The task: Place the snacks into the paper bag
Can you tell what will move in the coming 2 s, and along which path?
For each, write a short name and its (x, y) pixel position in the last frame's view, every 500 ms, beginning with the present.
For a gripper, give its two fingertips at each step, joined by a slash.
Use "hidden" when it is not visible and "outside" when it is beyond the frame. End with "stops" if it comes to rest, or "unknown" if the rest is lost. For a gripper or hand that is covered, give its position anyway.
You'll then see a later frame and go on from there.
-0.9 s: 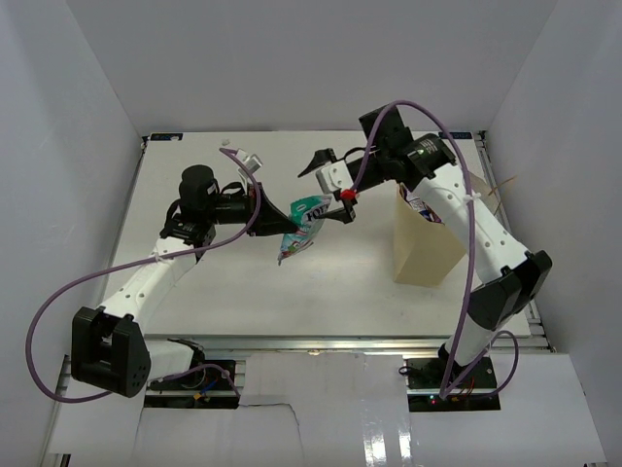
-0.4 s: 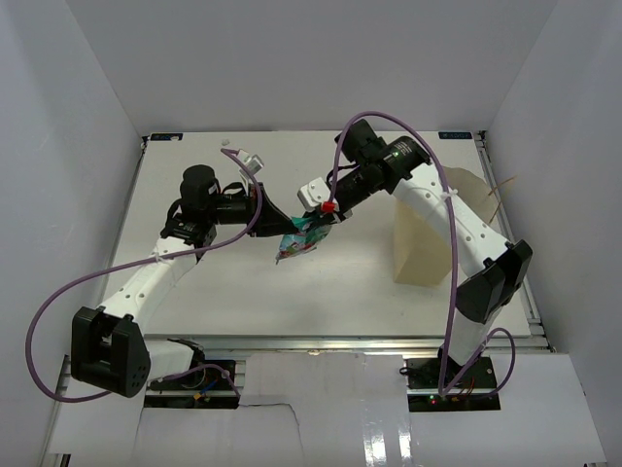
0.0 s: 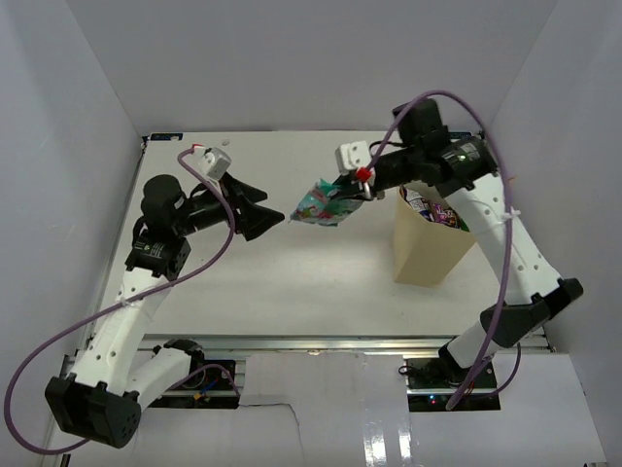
teal snack pouch: (325, 205) (453, 121) (451, 172) (417, 187) (415, 189)
robot's left gripper: (268, 195)/(284, 214) (255, 207)/(276, 219) (252, 208)/(275, 220) (249, 204)/(272, 216) (248, 203)/(271, 215)
robot's right gripper: (330, 197)/(329, 189) (466, 114)/(475, 110) (457, 163)/(468, 159) (452, 141)/(496, 131) (473, 142)/(522, 136)

